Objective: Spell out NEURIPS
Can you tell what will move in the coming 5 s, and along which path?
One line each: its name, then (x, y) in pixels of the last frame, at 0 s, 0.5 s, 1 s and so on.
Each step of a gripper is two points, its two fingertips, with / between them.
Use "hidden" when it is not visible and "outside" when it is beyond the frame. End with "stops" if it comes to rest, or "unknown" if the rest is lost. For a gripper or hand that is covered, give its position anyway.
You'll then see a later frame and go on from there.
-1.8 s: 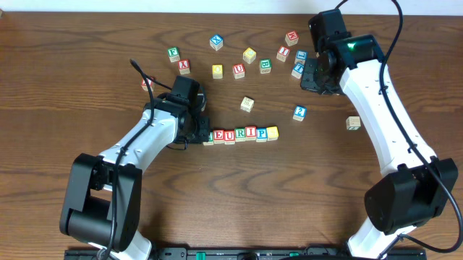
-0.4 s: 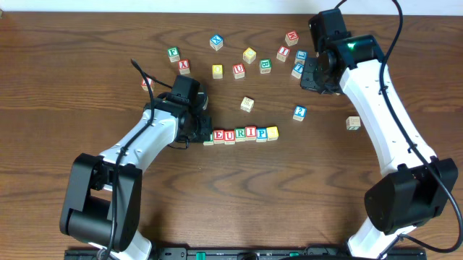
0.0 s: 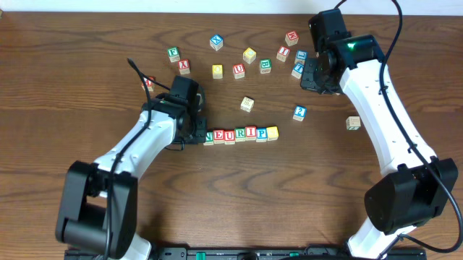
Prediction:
robot's left gripper: (195, 136)/(196, 136) (183, 133)/(184, 133) (152, 129)/(158, 128) (140, 130)/(168, 126) stops
robot's right gripper: (317, 83)/(319, 83) (317, 83)/(318, 83) (294, 82)/(296, 82) (269, 98)/(269, 98) (246, 109)/(246, 109) (245, 109)/(245, 109) (241, 111)/(241, 111) (237, 116)/(237, 116) (237, 118)/(237, 118) (239, 121)/(239, 121) (242, 126)/(242, 126)

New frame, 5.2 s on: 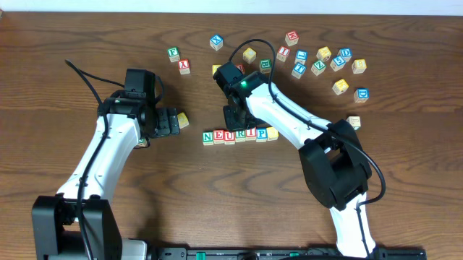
robot's right gripper: (242, 126)/(242, 126) (241, 128)/(241, 128) (238, 123)/(238, 123) (248, 118)/(248, 118) (252, 122)/(252, 122) (253, 123)/(253, 123) (252, 126)/(252, 126) (253, 127)/(253, 127) (252, 127)/(252, 127) (250, 120)/(250, 120) (265, 115)/(265, 115)

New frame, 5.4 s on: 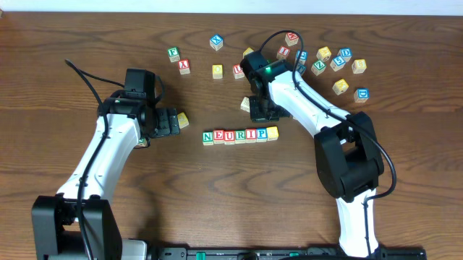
robot's right gripper: (269, 119)/(269, 119) (271, 123)/(271, 123) (273, 125)/(273, 125) (273, 125)/(273, 125) (277, 124)/(277, 124) (284, 125)/(284, 125) (287, 118)/(287, 118) (290, 132)/(290, 132) (282, 133)/(282, 133) stops

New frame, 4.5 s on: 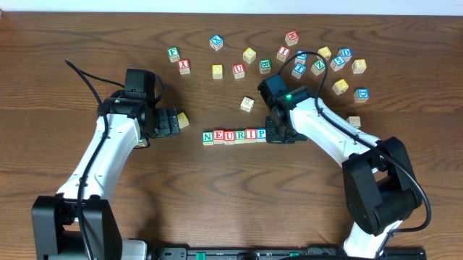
robot's left gripper: (137, 130)/(171, 126) (137, 130)/(171, 126) (137, 130)/(171, 126) (137, 130)/(171, 126) (137, 130)/(171, 126) (137, 130)/(171, 126) (137, 130)/(171, 126) (138, 124)/(171, 119) (140, 119)/(174, 114) (173, 119)/(190, 118) (190, 106)/(203, 106)
robot's right gripper: (283, 138)/(283, 138) (282, 136)/(282, 136) (282, 135)/(282, 135) (281, 135)/(281, 135) (279, 135)/(279, 135) (283, 136)/(283, 136) (305, 125)/(305, 125) (315, 116)/(315, 116) stops

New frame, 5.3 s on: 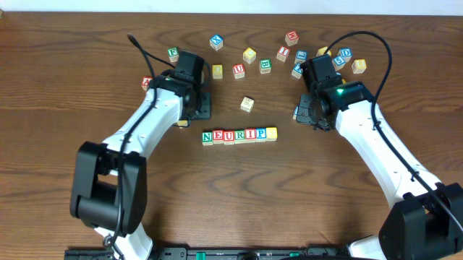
robot's left gripper: (193, 111)/(206, 112) (209, 110)/(218, 111) (212, 114)/(213, 114) (216, 117)/(217, 117) (220, 121)/(221, 121) (218, 127)/(219, 128) (218, 127)/(220, 128) (219, 114)/(220, 114) (199, 118)/(200, 118) (189, 119)/(191, 119) (189, 123)/(190, 123)

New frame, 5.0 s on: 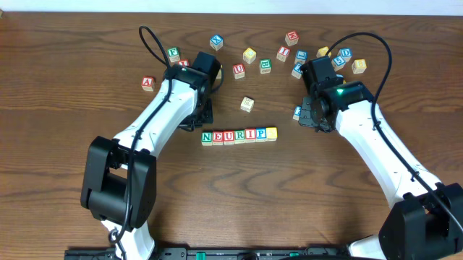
robot's left gripper: (189, 123)/(190, 123) (190, 131)/(191, 131) (191, 138)/(192, 138) (192, 139)/(193, 139) (195, 139)/(196, 139) (202, 140)/(204, 140) (199, 138)/(200, 138) (192, 134)/(193, 134) (168, 102)/(187, 100) (150, 98)/(189, 93) (150, 98)/(189, 93)
robot's right gripper: (318, 117)/(318, 117) (319, 117)/(319, 117) (319, 118)/(319, 118) (319, 118)/(319, 118) (319, 118)/(319, 118) (319, 118)/(319, 118) (319, 118)/(319, 118) (320, 118)/(320, 118) (315, 107)/(323, 109) (309, 78)/(351, 81) (318, 75)/(362, 77)

